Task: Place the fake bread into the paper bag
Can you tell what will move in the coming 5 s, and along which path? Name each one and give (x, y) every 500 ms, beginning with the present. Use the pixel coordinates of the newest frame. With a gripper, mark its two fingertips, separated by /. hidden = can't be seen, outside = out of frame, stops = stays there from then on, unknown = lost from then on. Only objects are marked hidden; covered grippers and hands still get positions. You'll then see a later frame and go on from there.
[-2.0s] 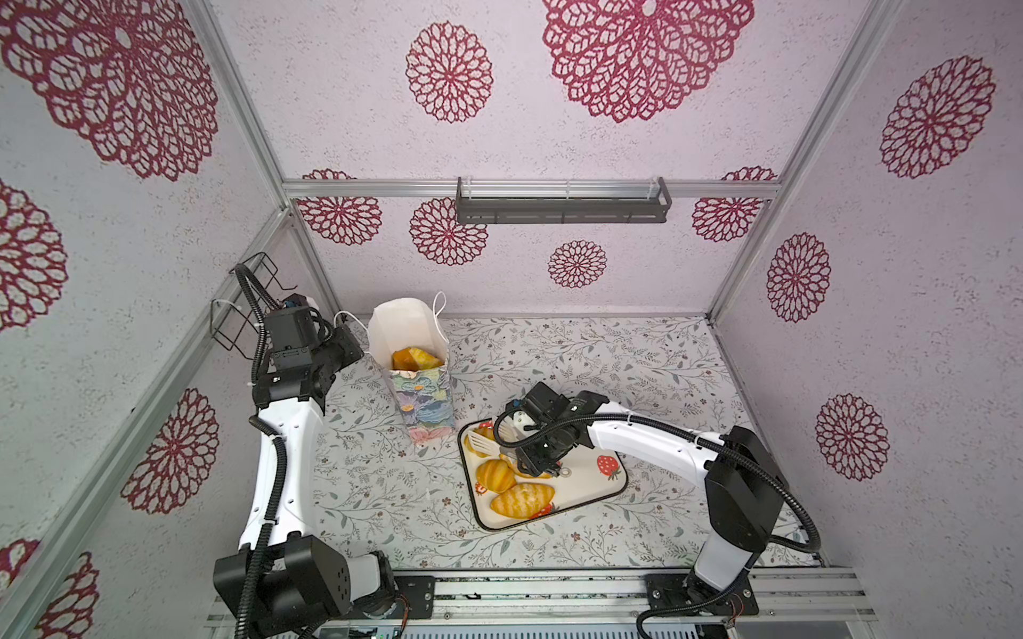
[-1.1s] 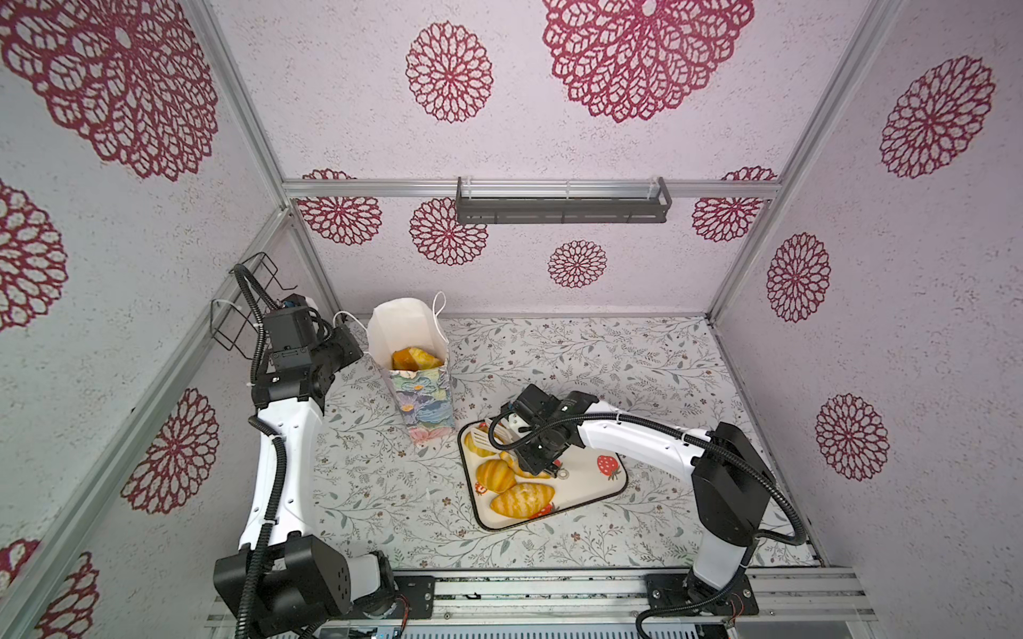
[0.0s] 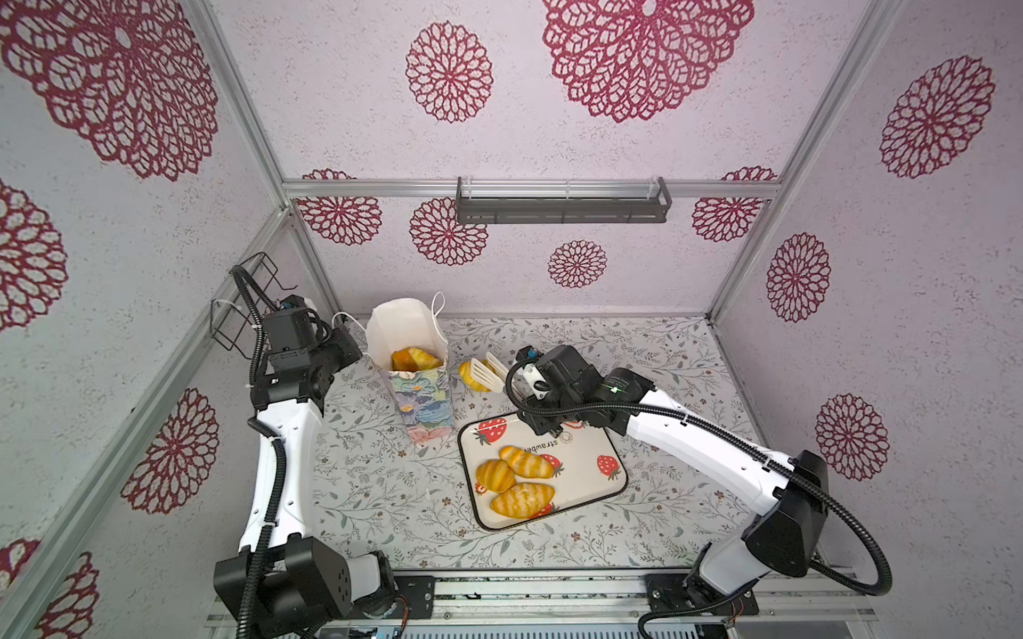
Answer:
small round yellow bread: (475, 375) (465, 345) (452, 326) (428, 319) (415, 318) (407, 315) (407, 313) (406, 316) (407, 325) (406, 361) (406, 361)
robot's right gripper: (520, 415)/(532, 408) (515, 390)/(527, 384) (506, 372)/(518, 366) (483, 369)/(495, 362) (454, 369)/(465, 362) (455, 358)/(467, 352) (459, 352)/(470, 348) (456, 354)/(469, 349) (454, 356)/(469, 350) (453, 358)/(467, 351) (457, 351)/(473, 343)

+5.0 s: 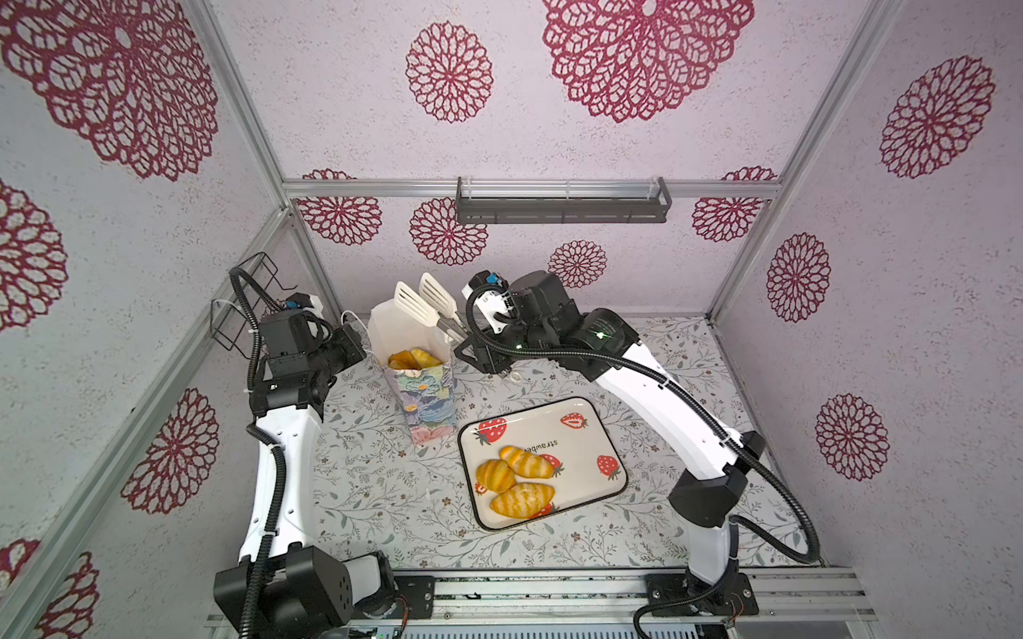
round ridged bun: (496, 476) (496, 476) (496, 476) (496, 476) (496, 476) (496, 476) (496, 476) (496, 476) (496, 476) (494, 478) (484, 457)
robot's right gripper: (457, 351)/(473, 343) (491, 369)/(507, 360) (517, 407)/(533, 398) (533, 433)/(548, 424) (547, 460)/(563, 450) (544, 491)/(558, 478) (540, 497)/(554, 483) (538, 497)/(552, 482) (535, 500)/(549, 485) (538, 497)/(548, 485) (531, 479)/(540, 468)

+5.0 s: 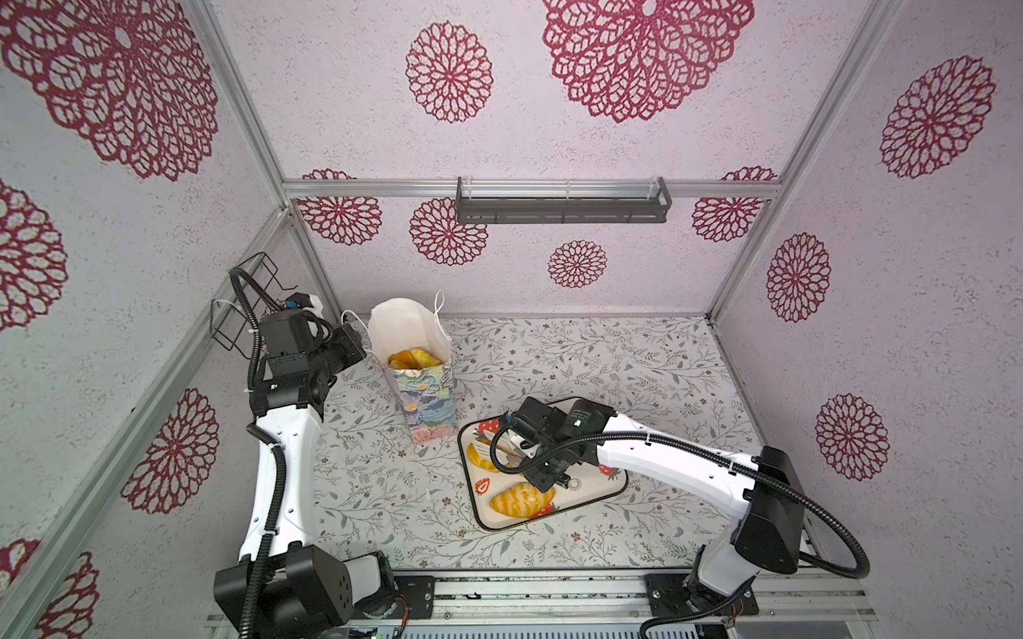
round ridged bun: (484, 457) (478, 412) (456, 369) (439, 340) (412, 320) (408, 313) (401, 315) (401, 327) (416, 363) stops
robot's left gripper: (357, 336)/(358, 335) (356, 336)/(358, 335) (362, 337)/(364, 336) (362, 341)/(364, 341) (365, 352)/(367, 352) stops
robot's right gripper: (531, 479)/(540, 468) (523, 443)/(535, 435) (508, 409)/(520, 400) (495, 385)/(508, 377) (465, 365)/(478, 357) (460, 357)/(472, 350) (453, 355)/(465, 348) (448, 363)/(461, 356) (446, 364)/(462, 356) (451, 363)/(467, 354) (481, 372)/(497, 362)

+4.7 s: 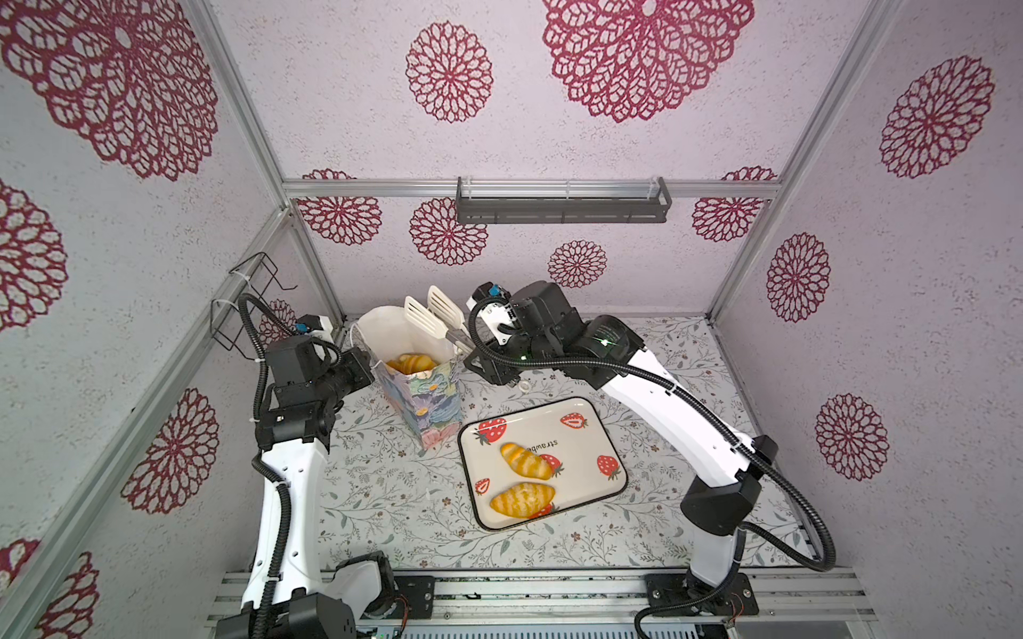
slim striped bread roll: (526, 462) (526, 462) (526, 462) (526, 462) (526, 462) (526, 462) (526, 462) (526, 462) (526, 459) (526, 456) (521, 441)
robot's right gripper: (467, 362)/(482, 353) (494, 388)/(509, 378) (518, 414)/(533, 403) (537, 438)/(553, 427) (549, 450)/(566, 438) (560, 469)/(578, 457) (562, 481)/(580, 468) (559, 488)/(577, 475) stops

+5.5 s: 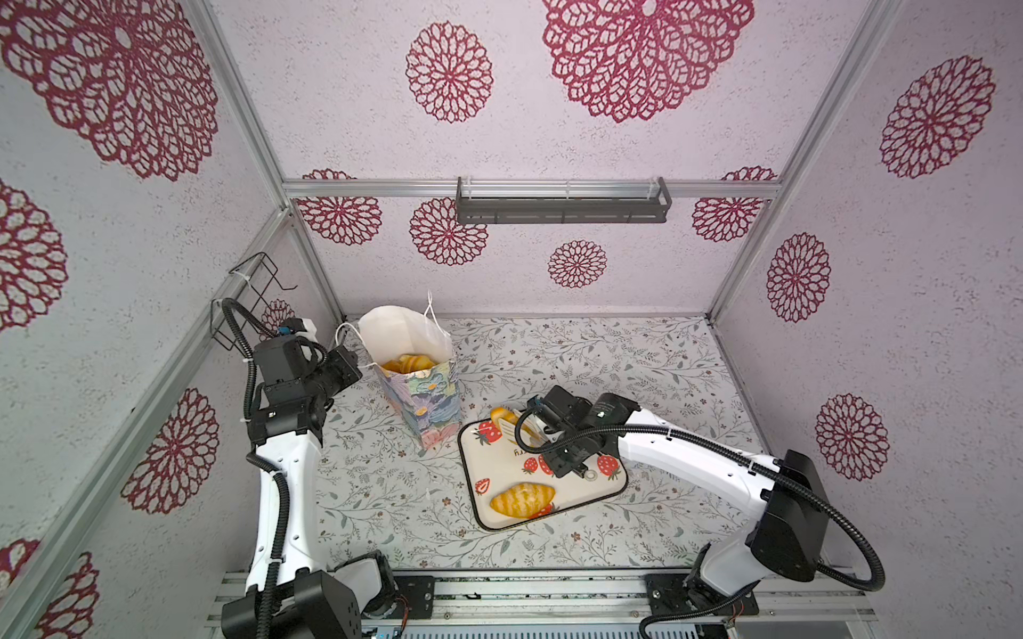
slim striped bread roll: (515, 423) (502, 396) (492, 373) (479, 354) (463, 336) (446, 318) (432, 317) (418, 321) (409, 325) (411, 348) (416, 362)
robot's left gripper: (355, 356)/(356, 355) (356, 355)/(357, 354) (363, 353)/(364, 352) (369, 345)/(371, 345) stops
robot's right gripper: (550, 463)/(561, 455) (539, 441)/(551, 433) (532, 424)/(545, 416) (523, 402)/(536, 395) (514, 386)/(527, 378) (494, 377)/(507, 369) (475, 372)/(488, 364) (462, 375)/(474, 367) (455, 380)/(469, 371) stops

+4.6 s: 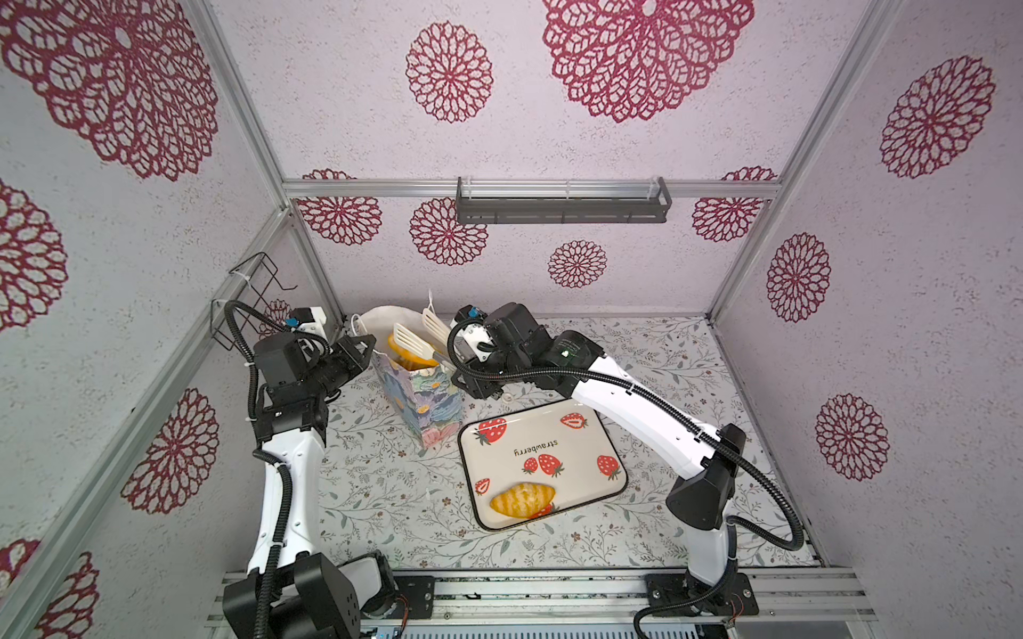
robot's right gripper: (453, 380)/(470, 370) (457, 380)/(473, 370) (490, 392)/(507, 381) (514, 419)/(531, 408) (537, 443)/(554, 431) (546, 468)/(563, 453) (555, 491)/(571, 475) (558, 513)/(574, 493) (559, 524)/(574, 502) stops

